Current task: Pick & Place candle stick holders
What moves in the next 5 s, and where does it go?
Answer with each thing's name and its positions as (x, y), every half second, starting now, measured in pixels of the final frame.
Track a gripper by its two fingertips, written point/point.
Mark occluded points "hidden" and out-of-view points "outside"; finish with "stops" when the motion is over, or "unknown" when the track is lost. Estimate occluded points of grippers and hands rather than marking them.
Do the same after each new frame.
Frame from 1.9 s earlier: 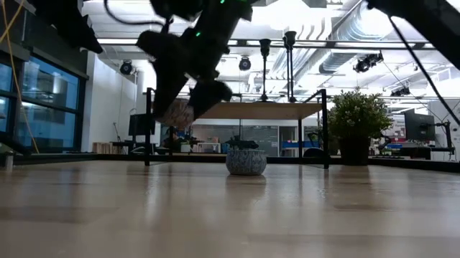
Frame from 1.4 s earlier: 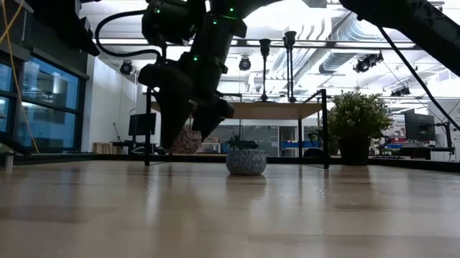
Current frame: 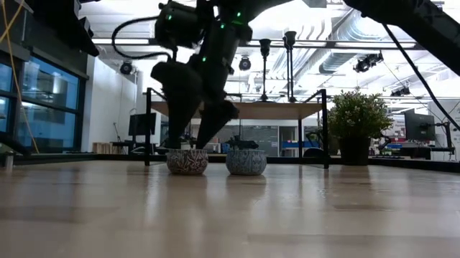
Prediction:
red patterned ceramic candle holder: (188, 162) (188, 162) (188, 162) (188, 162) (188, 162) (188, 162) (188, 162) (186, 162) (181, 162) (173, 162) (164, 161)
blue patterned ceramic candle holder: (246, 163) (246, 163) (246, 163) (246, 163) (246, 163) (246, 163) (246, 163) (238, 163) (220, 163) (211, 163) (209, 163)
robot's left gripper: (98, 44)/(94, 39) (97, 45)/(93, 40) (96, 45)/(92, 41) (97, 45)/(94, 40) (111, 39)/(110, 34) (120, 51)/(119, 48) (122, 55)/(122, 52) stops
robot's right gripper: (174, 141)/(198, 147) (213, 115)/(233, 121) (254, 115)/(263, 117) (310, 116)/(310, 117) (320, 145)/(320, 145) (303, 154)/(303, 154) (281, 157)/(281, 157) (264, 166)/(264, 166) (231, 166)/(231, 166) (200, 157)/(200, 157) (189, 153)/(189, 153)

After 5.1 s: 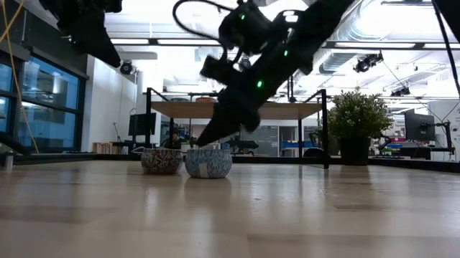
robot's left gripper: (120, 55)/(120, 51) (119, 72)/(120, 69) (122, 87)/(124, 84) (127, 91)/(131, 88) (127, 92)/(131, 88) (126, 93)/(131, 89) (127, 93)/(132, 89) (127, 93)/(132, 89) (127, 97)/(133, 93) (126, 101)/(133, 97) (139, 110)/(147, 106)
robot's right gripper: (194, 145)/(194, 145) (249, 116)/(249, 116) (277, 116)/(277, 116) (312, 62)/(312, 62) (343, 53)/(343, 53) (356, 56)/(356, 56) (368, 56)/(368, 56) (380, 50)/(380, 50) (389, 57)/(389, 57) (385, 69)/(385, 69) (385, 69)/(385, 69)

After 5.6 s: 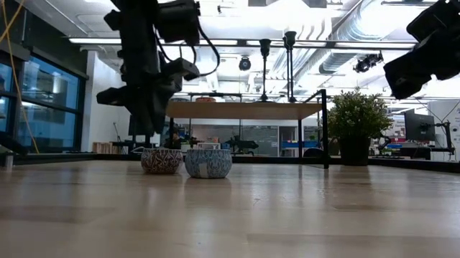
red patterned ceramic candle holder: (162, 161) (160, 160) (159, 159) (152, 155) (147, 132) (167, 85) (183, 68) (177, 85) (177, 89) (176, 92) (176, 95)
robot's left gripper: (152, 124)/(160, 121) (145, 140)/(153, 139) (145, 142)/(151, 142) (147, 142)/(147, 142) (137, 118)/(137, 118) (159, 74)/(159, 74) (172, 60)/(172, 60) (169, 74)/(169, 74) (170, 82)/(170, 82) (168, 86)/(168, 86) (167, 88)/(167, 88)

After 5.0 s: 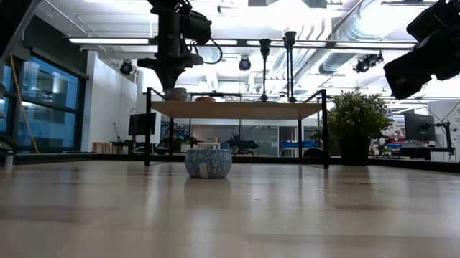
robot's left gripper: (167, 88)/(167, 88) (168, 88)/(168, 88) (167, 88)/(170, 88) (175, 73)/(181, 72) (182, 48)/(187, 46) (189, 32)/(195, 29) (182, 34)/(187, 31) (167, 48)/(175, 46) (178, 86)/(187, 83) (188, 118)/(198, 116) (190, 134)/(199, 133)

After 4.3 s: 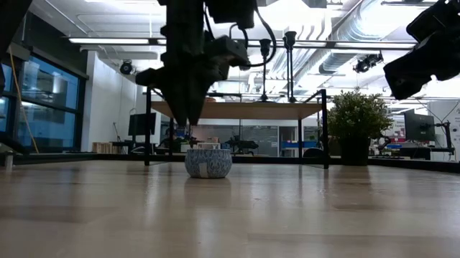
blue patterned ceramic candle holder: (208, 163) (208, 163) (208, 163) (208, 163) (206, 163) (204, 163) (200, 152) (211, 85) (216, 70) (207, 80) (201, 88)
robot's left gripper: (182, 112)/(192, 110) (191, 129)/(200, 127) (189, 138)/(198, 138) (187, 140)/(196, 140) (185, 144)/(194, 143) (186, 143)/(191, 143) (186, 139)/(187, 139) (196, 80)/(196, 80) (208, 61)/(208, 61) (202, 71)/(202, 71) (196, 78)/(196, 78)

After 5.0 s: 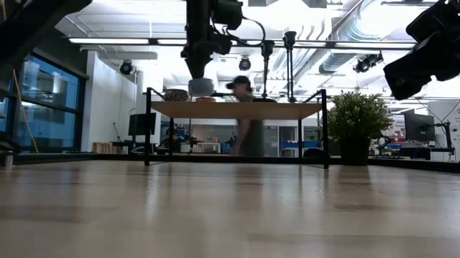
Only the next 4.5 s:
blue patterned ceramic candle holder: (201, 88) (204, 92) (204, 95) stops
robot's left gripper: (196, 78)/(196, 78) (199, 81)/(199, 81) (197, 86)/(197, 86) (198, 86)/(198, 86) (199, 83)/(200, 83) (197, 46)/(199, 45) (203, 21)/(204, 20) (165, 28)/(164, 25) (133, 49)/(132, 45) (131, 58)/(129, 54)

